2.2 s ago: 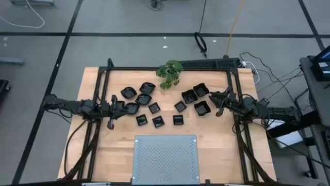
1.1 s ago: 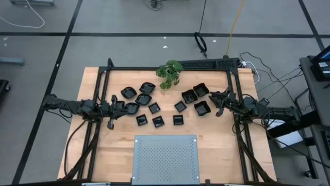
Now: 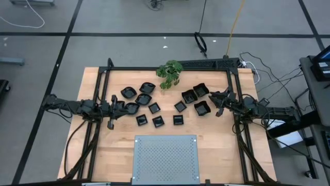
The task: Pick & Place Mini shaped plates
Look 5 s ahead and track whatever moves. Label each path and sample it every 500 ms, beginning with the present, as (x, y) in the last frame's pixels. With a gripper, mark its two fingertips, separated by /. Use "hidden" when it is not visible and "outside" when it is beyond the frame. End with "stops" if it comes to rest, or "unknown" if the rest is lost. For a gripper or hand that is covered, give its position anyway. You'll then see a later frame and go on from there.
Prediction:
robot's right gripper: (208, 97)/(209, 95) (208, 97)/(209, 95) (208, 97)/(209, 95) (208, 97)/(209, 95) (209, 96)/(210, 93) (205, 97)/(209, 91) (209, 105)/(215, 100) (213, 105)/(218, 102) (213, 105)/(216, 102) (213, 103)/(214, 102) (213, 102)/(213, 102)

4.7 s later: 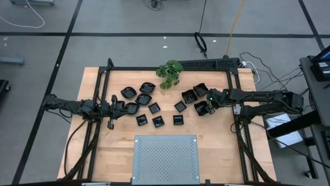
black wavy square dish: (217, 100) (217, 99) (216, 97) (210, 100) (198, 113) (186, 127) (182, 137) (187, 141) stops
robot's right gripper: (213, 103)/(214, 102) (213, 102)/(213, 102) (212, 99)/(212, 99) (205, 91)/(205, 91) (200, 103)/(200, 103) (189, 140)/(189, 140) (186, 148)/(186, 148) (191, 149)/(191, 149) (192, 148)/(192, 148) (192, 150)/(191, 147) (194, 149)/(194, 146)

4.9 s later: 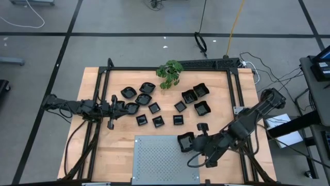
robot's right gripper: (194, 150)/(193, 146) (191, 151)/(190, 147) (191, 150)/(190, 147) (190, 149)/(189, 145) (189, 124)/(190, 117) (205, 96)/(212, 91) (206, 101)/(212, 97) (206, 104)/(211, 101) (204, 105)/(210, 101) stops

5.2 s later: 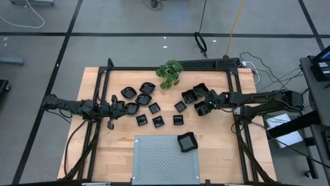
black wavy square dish: (202, 108) (202, 108) (203, 108) (203, 108) (202, 106) (200, 101) (195, 107) (187, 129) (188, 140) (188, 143) (188, 143)
robot's right gripper: (205, 104)/(207, 103) (204, 103)/(206, 102) (204, 103)/(205, 103) (206, 103)/(206, 103) (205, 100)/(205, 100) (205, 92)/(205, 92) (198, 97)/(198, 97) (187, 119)/(187, 119) (189, 132)/(189, 132) stops

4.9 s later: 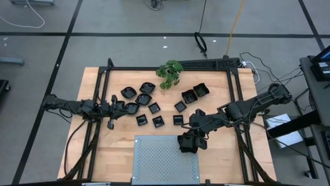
robot's right gripper: (187, 134)/(187, 134) (187, 134)/(187, 134) (188, 136)/(188, 136) (188, 136)/(188, 136) (186, 136)/(186, 136) (186, 136)/(186, 136) (187, 137)/(186, 135) (189, 126)/(188, 121) (196, 96)/(200, 91) (198, 91)/(203, 87) (204, 86)/(210, 83)

